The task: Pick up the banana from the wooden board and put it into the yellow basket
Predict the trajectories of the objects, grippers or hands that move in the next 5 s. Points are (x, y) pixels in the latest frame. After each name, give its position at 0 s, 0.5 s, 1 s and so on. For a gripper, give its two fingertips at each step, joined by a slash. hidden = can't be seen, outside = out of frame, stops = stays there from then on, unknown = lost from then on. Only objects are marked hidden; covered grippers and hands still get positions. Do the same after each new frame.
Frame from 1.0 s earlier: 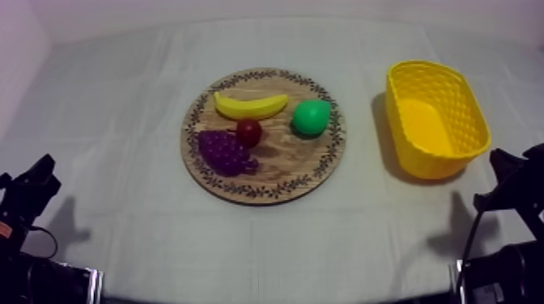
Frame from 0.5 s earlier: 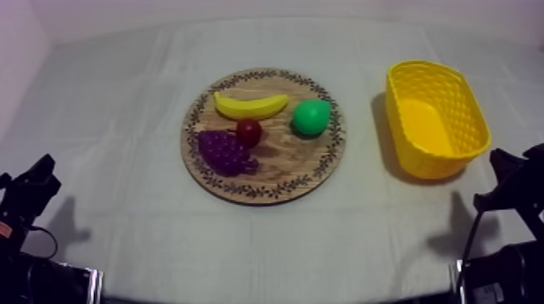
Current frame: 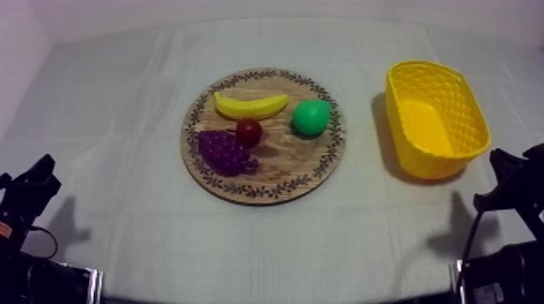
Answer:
robot's right gripper: (493, 155)/(494, 155) (486, 153)/(486, 152) (494, 94)/(495, 93) (456, 17)/(456, 17) (363, 10)/(363, 9) (281, 57)/(281, 56) (261, 86)/(265, 65) (258, 104)/(263, 53) (251, 104)/(256, 59) (248, 115)/(251, 75) (249, 123)/(251, 92)

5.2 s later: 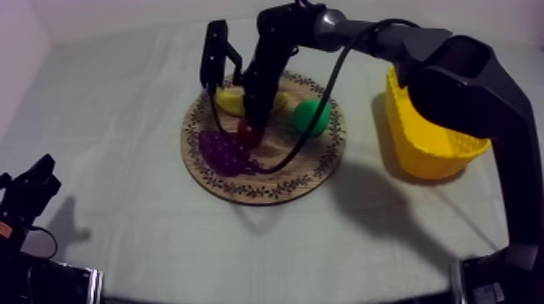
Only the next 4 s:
yellow toy banana: (252, 103) (282, 59) (375, 18) (407, 40) (422, 76) (436, 113) (437, 124) stops
robot's right gripper: (250, 117)/(250, 101) (273, 81)/(275, 67) (348, 14)/(355, 1) (418, 51)/(427, 40) (425, 95)/(435, 84) (433, 100)/(457, 78) (460, 106)/(470, 99) (481, 146)/(482, 145) (489, 157)/(489, 157)

